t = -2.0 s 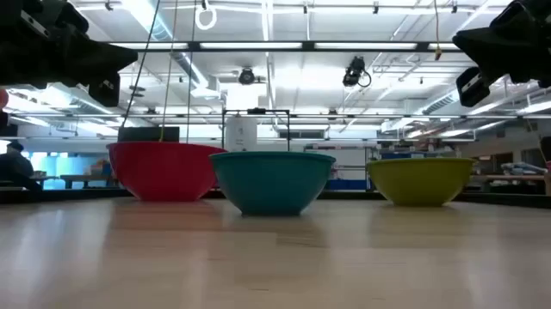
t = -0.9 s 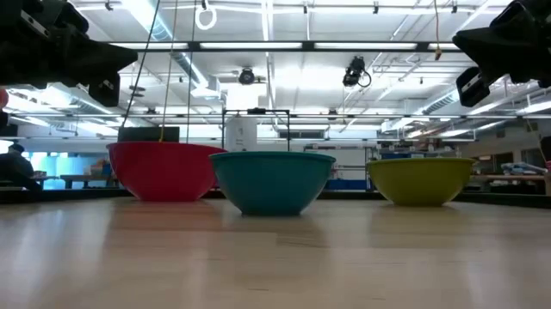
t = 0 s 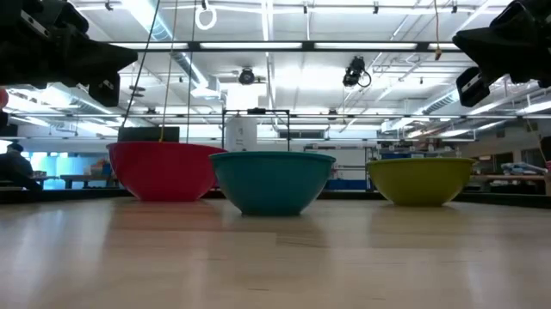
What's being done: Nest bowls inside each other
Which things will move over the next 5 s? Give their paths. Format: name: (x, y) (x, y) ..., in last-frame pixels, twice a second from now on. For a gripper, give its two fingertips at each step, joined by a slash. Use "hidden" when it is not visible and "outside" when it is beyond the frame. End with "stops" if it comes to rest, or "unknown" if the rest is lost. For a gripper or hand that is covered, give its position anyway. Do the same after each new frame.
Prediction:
robot's left gripper: (133, 55)/(133, 55) (133, 55)/(133, 55) (133, 55)/(133, 55) (133, 55)/(133, 55) (139, 29)/(139, 29) (137, 24)/(137, 23) (155, 82)/(155, 82) (165, 94)/(167, 81) (178, 87)/(182, 74) (190, 93)/(194, 81) (194, 78)/(197, 69)
robot's right gripper: (457, 39)/(454, 42) (457, 39)/(454, 42) (457, 39)/(454, 42) (457, 39)/(454, 42) (451, 39)/(449, 39) (430, 50)/(431, 51) (437, 91)/(438, 93) (413, 106)/(413, 106) (398, 139)/(399, 139) (383, 115)/(387, 119) (340, 62)/(344, 73)

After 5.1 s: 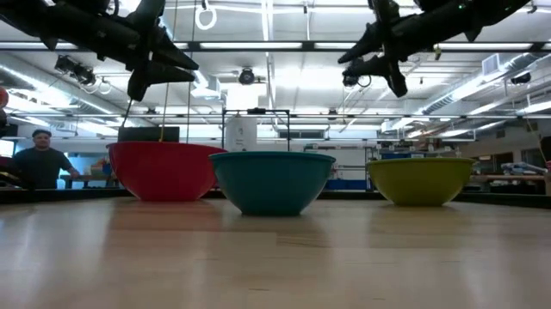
robot's left gripper: (194, 76)/(198, 66) (195, 73)/(199, 63) (202, 69)/(205, 58) (200, 70)/(201, 52) (207, 67)/(205, 46) (228, 57)/(230, 41) (242, 56)/(248, 43) (225, 81)/(235, 68) (148, 113)/(157, 97) (22, 98)/outside (10, 102)/outside
robot's right gripper: (337, 65)/(341, 76) (328, 52)/(332, 63) (337, 54)/(342, 64) (339, 55)/(347, 66) (334, 61)/(342, 71) (334, 106)/(342, 112) (298, 135)/(304, 141) (323, 151)/(329, 154) (313, 137)/(318, 144) (261, 85)/(267, 97) (226, 36)/(235, 56)

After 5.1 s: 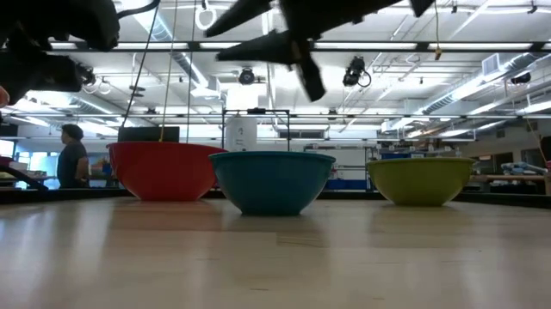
robot's left gripper: (6, 103)/outside outside outside (43, 1)/outside (62, 8)/outside (63, 8)/outside (61, 11)/outside (58, 17)/outside stops
robot's right gripper: (201, 39)/(212, 60) (112, 63)/(133, 82) (78, 67)/(105, 92) (11, 58)/(74, 118) outside/(47, 133) (34, 43)/(106, 105) (56, 53)/(116, 105) (33, 78)/(100, 131) outside/(60, 129) outside/(54, 149) outside/(27, 127)

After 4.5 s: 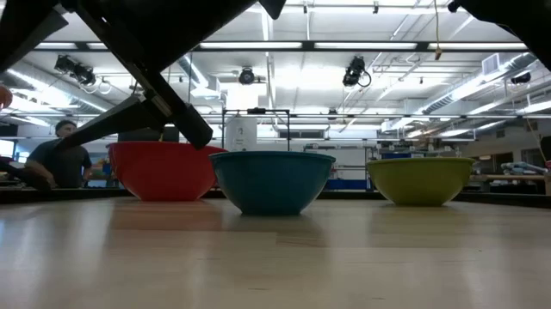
orange bowl: (3, 100) (4, 106) (5, 111) (16, 124) (72, 122) (170, 84) (174, 149) (172, 156) (171, 163) stops
robot's left gripper: (54, 20)/outside (55, 20)/outside (56, 20)/outside (68, 23)/outside outside outside outside (174, 20)/(187, 13) (186, 37)/(198, 29) (201, 70)/(208, 55) (199, 97)/(201, 82)
robot's right gripper: outside/(54, 149) outside/(27, 127) outside/(15, 119) (65, 98)/(70, 101) (146, 61)/(148, 63) (219, 66)/(220, 68) (214, 124)/(217, 127) (219, 113)/(224, 120) (246, 83)/(251, 91) (273, 108)/(280, 115) (312, 118)/(322, 126)

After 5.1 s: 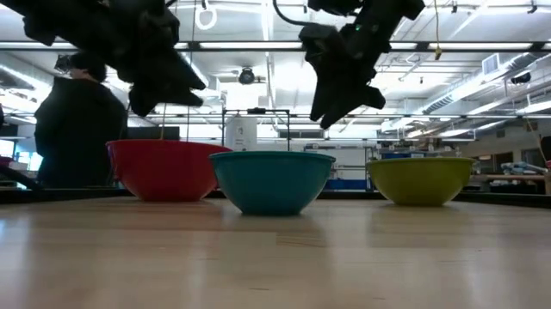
lime green bowl: (420, 180) (420, 180) (411, 177) (365, 161) (319, 145) (272, 132) (224, 127) (185, 122) hidden hidden hidden
robot's left gripper: (203, 101)/(206, 87) (204, 105)/(208, 90) (205, 104)/(209, 88) (204, 105)/(209, 89) (206, 71)/(210, 55) (162, 49)/(167, 37) (143, 50)/(150, 38) (137, 60)/(145, 49) (136, 63)/(143, 49) (140, 105)/(147, 93) (131, 108)/(136, 94)
robot's right gripper: (310, 122)/(320, 130) (379, 150)/(388, 148) (374, 161)/(382, 160) (394, 186)/(402, 184) (322, 141)/(323, 141) (238, 103)/(239, 103) (191, 114)/(191, 114) (180, 102)/(182, 104) (198, 89)/(208, 98) (248, 122)/(263, 131) (287, 182)/(299, 181)

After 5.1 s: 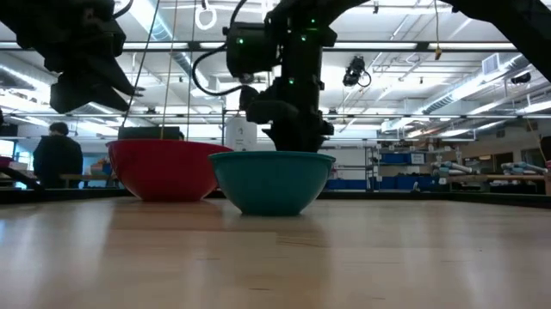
teal bowl: (272, 182) (200, 143) (193, 118) (186, 141) hidden hidden hidden hidden hidden hidden hidden
small pink bowl: (549, 167) (549, 167) (549, 167) (549, 167) (549, 167) (549, 167) (549, 167) (549, 167) (549, 167) (549, 167) (546, 177)
robot's left gripper: (129, 107)/(134, 93) (143, 60)/(149, 43) (144, 52)/(151, 38) (143, 65)/(154, 54) (149, 78)/(160, 69) (169, 81)/(179, 71) (190, 35)/(196, 18) (182, 26)/(186, 9) (201, 25)/(203, 6) (213, 20)/outside (212, 20)/outside
robot's right gripper: (287, 183)/(297, 183) (211, 111)/(212, 112) (213, 87)/(214, 88) (205, 114)/(206, 116) (224, 123)/(231, 133) (256, 126)/(264, 135) (279, 113)/(285, 120) (332, 122)/(338, 129) (470, 161)/(475, 165) outside outside

